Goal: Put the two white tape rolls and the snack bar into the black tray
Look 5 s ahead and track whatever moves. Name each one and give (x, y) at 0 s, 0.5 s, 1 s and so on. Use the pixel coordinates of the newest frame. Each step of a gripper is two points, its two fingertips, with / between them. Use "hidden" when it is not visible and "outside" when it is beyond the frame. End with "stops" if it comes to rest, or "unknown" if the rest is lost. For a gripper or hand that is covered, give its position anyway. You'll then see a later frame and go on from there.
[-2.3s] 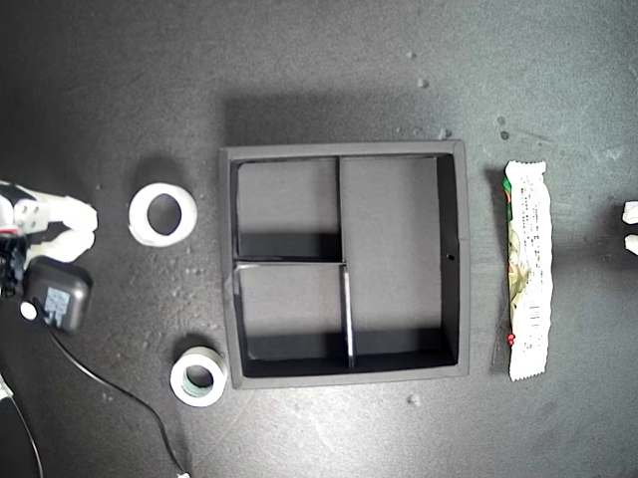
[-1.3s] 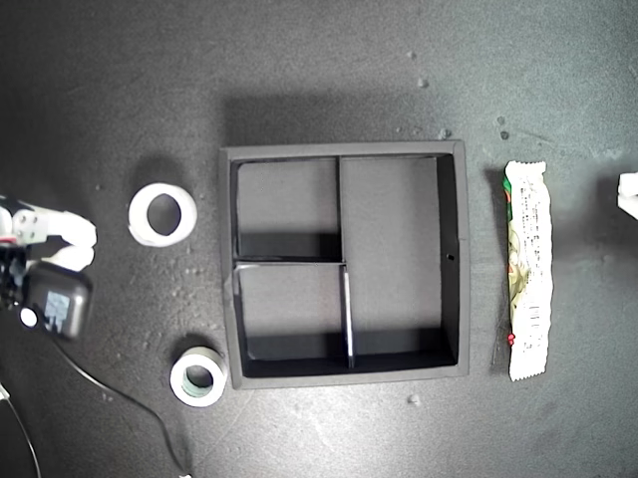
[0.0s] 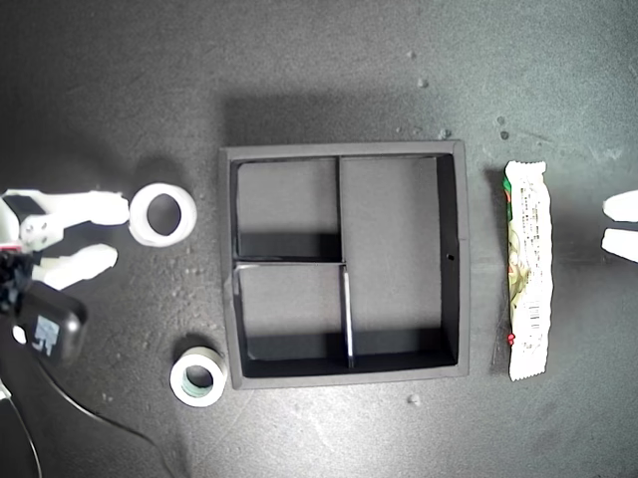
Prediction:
larger white tape roll: (162, 214) (162, 214) (162, 214) (159, 208) (155, 202) (150, 202) (179, 233) (227, 236) (254, 217) (269, 199) (281, 193)
wrapped snack bar: (528, 270) (528, 270) (528, 270) (528, 270) (528, 270) (530, 270) (533, 273) (540, 277) (542, 277) (536, 285) (517, 328)
left gripper: (129, 210)/(117, 254) (148, 212)/(131, 256) (167, 213)/(146, 259) (164, 208)/(147, 249) (160, 202)/(149, 238) (155, 204)/(151, 236) (182, 233)/(178, 263) (233, 237)/(219, 267) (262, 220)/(245, 250) (277, 204)/(260, 233) (295, 201)/(276, 227)
right gripper: (603, 207)/(602, 243) (584, 223)/(592, 258) (565, 239)/(581, 274) (537, 247)/(568, 276) (509, 255)/(554, 277) (489, 262)/(542, 279) (501, 276)/(540, 288) (506, 291)/(540, 300) (508, 282)/(542, 294) (506, 274)/(543, 289) (479, 326)/(527, 333)

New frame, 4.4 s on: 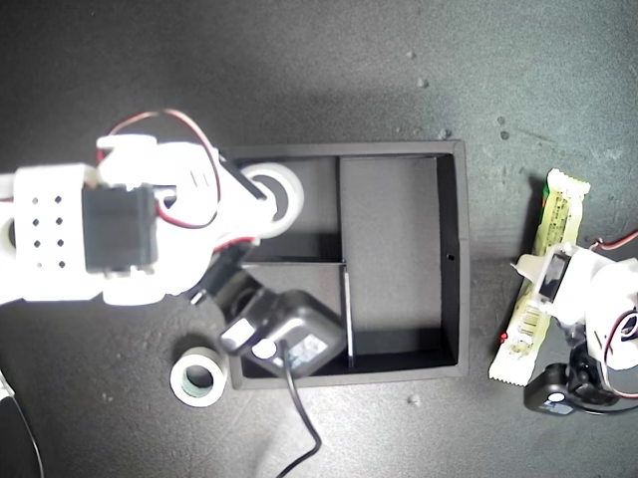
larger white tape roll: (267, 200) (278, 195) (299, 194) (315, 192) (296, 199) (283, 209) (286, 213) stops
smaller white tape roll: (198, 376) (198, 376) (198, 376) (198, 376) (198, 376) (198, 376) (198, 376) (198, 376) (198, 375) (195, 368) (188, 356)
wrapped snack bar: (539, 277) (521, 320) (473, 344) (410, 333) (387, 297) (384, 277) stops
left gripper: (273, 204)/(257, 234) (291, 202)/(273, 228) (318, 201)/(298, 226) (328, 200)/(303, 233) (279, 193)/(263, 229) (233, 244)/(219, 282) (208, 337)/(184, 378) (211, 374)/(189, 410) (207, 379)/(195, 408) (202, 372)/(195, 398) (194, 359)/(187, 385)
right gripper: (511, 264)/(546, 280) (485, 316)/(530, 324) (434, 343)/(483, 350) (389, 345)/(437, 354) (395, 354)/(443, 360) (437, 328)/(478, 337) (491, 280)/(524, 295) (564, 245)/(580, 267) (610, 236)/(627, 264) (625, 235)/(634, 256) (621, 224)/(626, 243)

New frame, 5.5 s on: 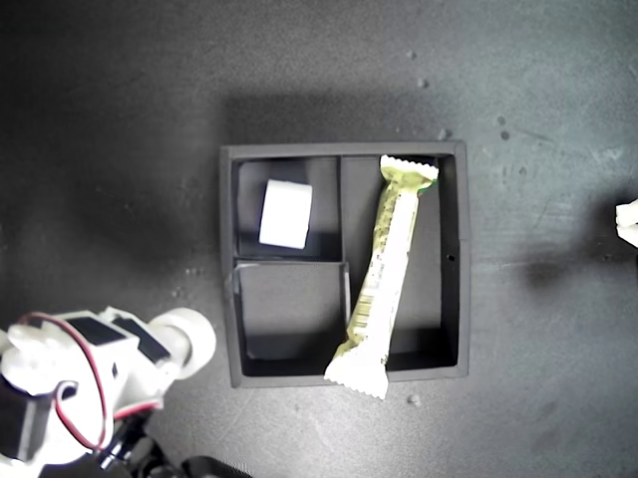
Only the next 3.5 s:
smaller white tape roll: (180, 344) (269, 337) (282, 332) (276, 328) (270, 324) stops
left gripper: (185, 346)/(178, 373) (279, 339)/(269, 363) (276, 325)/(264, 357) (248, 310)/(236, 351) (221, 294)/(207, 346) (181, 276)/(170, 320) (138, 257)/(131, 289) (95, 238)/(92, 258)

